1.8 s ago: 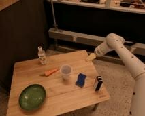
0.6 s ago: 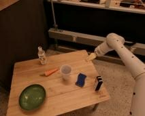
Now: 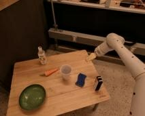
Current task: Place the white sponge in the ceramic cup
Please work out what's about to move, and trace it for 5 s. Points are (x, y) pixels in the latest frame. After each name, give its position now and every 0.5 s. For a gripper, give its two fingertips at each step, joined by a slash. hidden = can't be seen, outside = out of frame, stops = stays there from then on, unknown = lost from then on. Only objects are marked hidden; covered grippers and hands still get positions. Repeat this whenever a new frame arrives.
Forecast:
robot's right gripper: (94, 55)/(86, 61) (94, 55)/(86, 61) (94, 55)/(86, 61) (99, 54)/(89, 60) (101, 54)/(90, 61) (103, 56)/(91, 62) (103, 67)/(90, 75) (95, 72)/(81, 81) (80, 68)/(66, 76) (76, 72)/(63, 78) (83, 72)/(70, 76)

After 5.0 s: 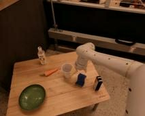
blue and white sponge: (81, 80) (81, 80) (81, 80) (81, 80) (81, 80) (81, 80) (81, 80) (80, 80) (81, 80) (83, 78) (88, 74)
robot's right gripper: (83, 72)/(70, 76) (91, 74)/(78, 76) (86, 74)/(72, 77) (85, 77)/(70, 78) (82, 76)/(68, 78) (83, 77)/(69, 79) (85, 80)/(71, 80) (83, 79)/(74, 80) (80, 80)/(78, 80) (80, 80)/(79, 80) (87, 72)/(86, 72)

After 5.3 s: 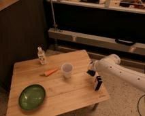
blue and white sponge: (92, 69) (89, 65) (84, 63) (79, 62) (71, 61) (68, 60) (68, 61) (68, 62) (68, 64) (68, 65) (68, 65)
robot's right gripper: (90, 68)/(89, 68) (87, 64)/(86, 64) (82, 63)/(81, 63) (77, 61)/(76, 62) (70, 60)/(69, 61) (63, 61)/(62, 61) (64, 61)/(63, 61) (69, 61)/(63, 62) (76, 63)/(61, 64) (76, 63)/(61, 63) (78, 63)/(62, 62)

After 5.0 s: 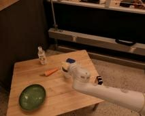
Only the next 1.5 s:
robot's right gripper: (78, 63)/(62, 62) (78, 63)/(62, 62) (78, 63)/(62, 62) (82, 62)/(66, 59)

